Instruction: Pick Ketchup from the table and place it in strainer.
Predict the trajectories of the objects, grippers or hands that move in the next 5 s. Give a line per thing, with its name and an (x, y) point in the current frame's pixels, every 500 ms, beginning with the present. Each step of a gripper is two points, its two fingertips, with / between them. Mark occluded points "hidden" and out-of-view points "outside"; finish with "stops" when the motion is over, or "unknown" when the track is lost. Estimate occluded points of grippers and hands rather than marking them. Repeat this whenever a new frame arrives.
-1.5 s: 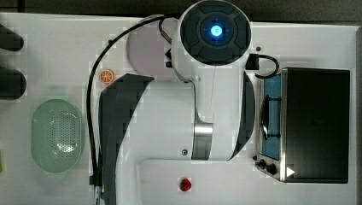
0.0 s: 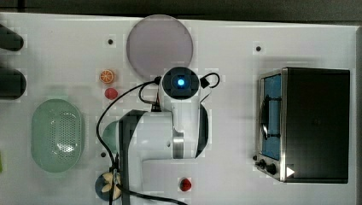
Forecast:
red ketchup bottle: hidden hidden (172, 108) (176, 104) (173, 102) hidden (89, 127) (64, 132) (65, 142) hidden hidden
gripper: (190, 118)/(163, 115) (184, 108)/(159, 111) (182, 118)/(160, 122) (182, 117)/(166, 119) (181, 114)/(162, 117) (158, 102)/(135, 106) (102, 124)/(80, 125) (62, 144)/(39, 142) (66, 145)/(38, 141) (80, 145)/(52, 140) (121, 121)/(92, 105)

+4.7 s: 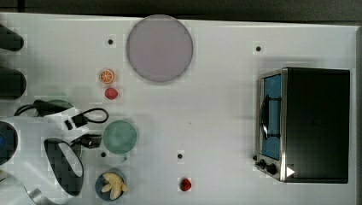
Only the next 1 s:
gripper: (94, 138)/(66, 130) (162, 121)/(135, 97) (221, 142)/(201, 109)

